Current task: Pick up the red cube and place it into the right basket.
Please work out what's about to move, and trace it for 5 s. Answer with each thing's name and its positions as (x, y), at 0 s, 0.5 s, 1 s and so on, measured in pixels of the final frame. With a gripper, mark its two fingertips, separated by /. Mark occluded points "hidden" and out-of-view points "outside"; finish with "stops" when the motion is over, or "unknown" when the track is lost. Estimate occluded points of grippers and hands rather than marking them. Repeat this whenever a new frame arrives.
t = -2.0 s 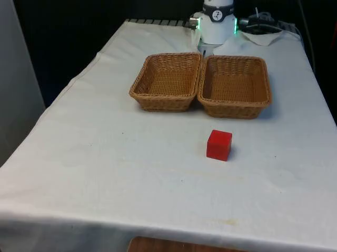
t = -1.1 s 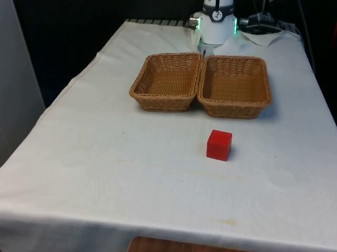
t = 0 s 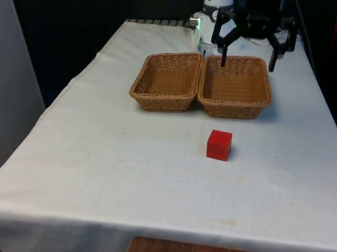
red cube: (219, 145) (219, 145) (219, 145) (219, 145) (219, 145) (219, 145) (213, 144) (218, 131) (220, 111) (218, 84) (214, 58)
black two-finger gripper: (223, 66)/(271, 71) (215, 87)/(261, 91) (215, 109)/(259, 113) (209, 124)/(251, 130) (200, 138)/(240, 143) (194, 145)/(233, 151) (201, 151)/(224, 154) (205, 138)/(230, 142) (207, 119)/(232, 122) (205, 92)/(231, 94) (201, 66)/(227, 67)

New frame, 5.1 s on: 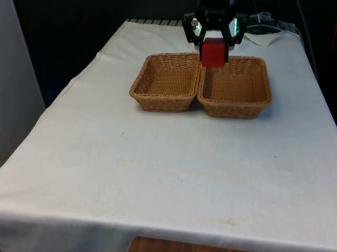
red cube: (213, 52) (208, 41) (203, 37) (196, 40) (188, 50) (180, 59) (175, 67) (172, 74) stops
black two-finger gripper: (201, 60)/(226, 62) (196, 49)/(221, 50) (191, 44)/(214, 45) (185, 48)/(207, 48) (177, 57)/(198, 57) (170, 66)/(190, 65) (166, 73)/(185, 74) (162, 78)/(183, 80) (158, 76)/(186, 78) (161, 72)/(191, 74) (170, 65)/(202, 67)

